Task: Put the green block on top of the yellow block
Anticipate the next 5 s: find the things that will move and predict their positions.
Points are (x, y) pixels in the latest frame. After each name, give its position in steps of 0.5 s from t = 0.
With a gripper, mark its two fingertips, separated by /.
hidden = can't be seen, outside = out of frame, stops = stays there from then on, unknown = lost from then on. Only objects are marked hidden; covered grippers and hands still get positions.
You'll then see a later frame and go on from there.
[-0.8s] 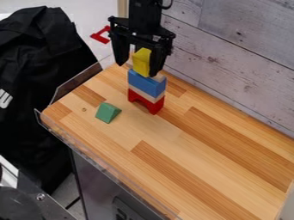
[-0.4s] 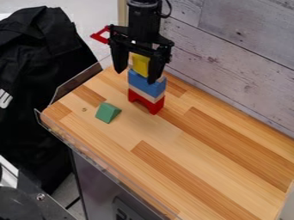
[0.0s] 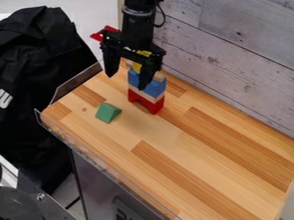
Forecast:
green triangular block: (108, 113) (108, 113) (108, 113) (108, 113) (108, 113) (108, 113) (108, 113) (102, 110) hidden hidden hidden
black robot gripper: (110, 76)/(141, 90) (94, 67)/(125, 80) (76, 74)/(104, 85) (65, 91)/(90, 104) (74, 104)/(99, 117) (84, 113)/(110, 125) (85, 112)/(111, 124) (90, 114)/(107, 121) outside outside outside

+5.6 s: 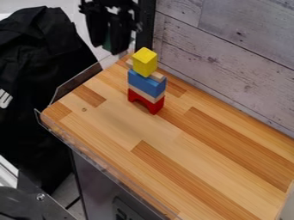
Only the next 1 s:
green triangular block: (111, 42) (122, 44) (134, 44)
black robot gripper: (96, 45)/(115, 54) (108, 48)/(128, 56) (119, 48)/(139, 56)

